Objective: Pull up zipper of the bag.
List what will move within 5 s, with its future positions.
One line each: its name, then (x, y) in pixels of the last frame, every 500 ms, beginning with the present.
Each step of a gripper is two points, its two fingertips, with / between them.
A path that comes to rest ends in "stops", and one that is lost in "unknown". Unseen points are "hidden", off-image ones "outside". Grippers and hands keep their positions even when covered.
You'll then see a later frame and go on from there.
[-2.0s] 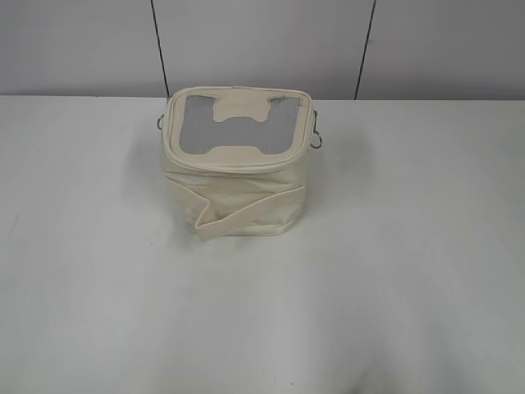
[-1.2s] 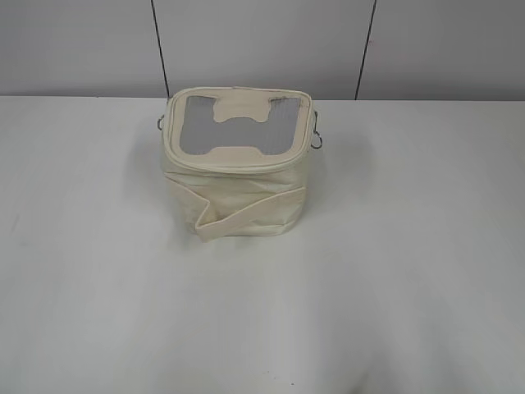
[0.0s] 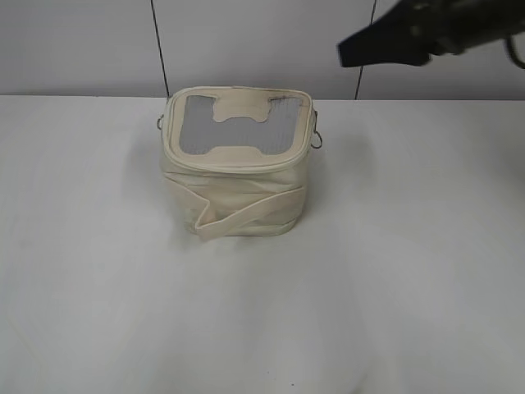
metal ring zipper pull: (162, 121) (162, 121) (163, 120) (164, 120) (164, 119) (164, 119) (164, 117) hidden (144, 134) (177, 171) (232, 203)
robot's left gripper: outside outside outside outside/(7, 102) (101, 110)/(115, 124) (143, 118)/(157, 137) (156, 109)/(169, 128) (178, 119)/(179, 120) (145, 135)/(145, 135) (137, 188)/(137, 188) (248, 227)/(248, 229)
robot's right gripper: (344, 54)/(361, 47) (214, 68)/(227, 61) (211, 98)/(223, 92) (217, 102)/(218, 102) stops

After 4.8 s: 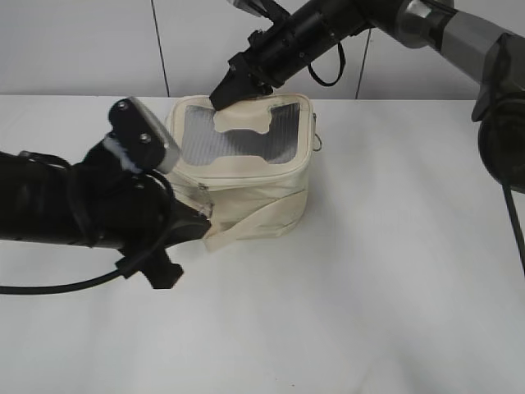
metal ring zipper pull: (207, 204) (266, 203) (262, 199) (259, 200) (260, 200) (261, 197) stops
metal ring zipper pull: (317, 138) (317, 139) (315, 137) (315, 136) (317, 136) hidden hidden hidden hidden (321, 153) (295, 186)
robot's left gripper: (199, 227)/(200, 228) (275, 227)/(276, 229) (227, 196)/(252, 221) (215, 45)/(230, 52) (267, 76)/(277, 85) (263, 99)/(268, 103) (266, 102)/(267, 103) stops
robot's right gripper: (214, 104)/(216, 104) (215, 105)/(217, 105) (262, 53)/(279, 58) (355, 70)/(367, 80) (360, 114)/(375, 113) (327, 134)/(343, 128) (318, 144)/(335, 132) (306, 145)/(323, 134) (296, 142)/(307, 136) (314, 161)/(314, 161) (303, 202)/(303, 201)

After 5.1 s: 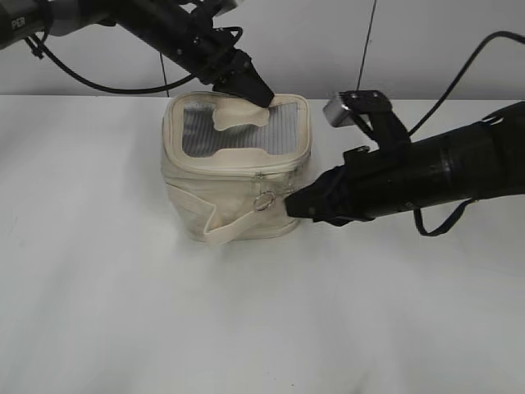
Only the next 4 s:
metal ring zipper pull: (263, 195) (257, 186) (253, 188) (250, 198) stops
metal ring zipper pull: (290, 193) (251, 195) (242, 191) (242, 197) stops
robot's left gripper: (267, 102)/(269, 102) (270, 105)/(272, 105) (260, 73)/(273, 73) (183, 12)/(200, 14) outside outside stops
robot's right gripper: (287, 209)/(288, 209) (226, 212)/(226, 212) (243, 229)/(276, 217) (363, 230)/(400, 222) (464, 280)/(504, 261) outside stops

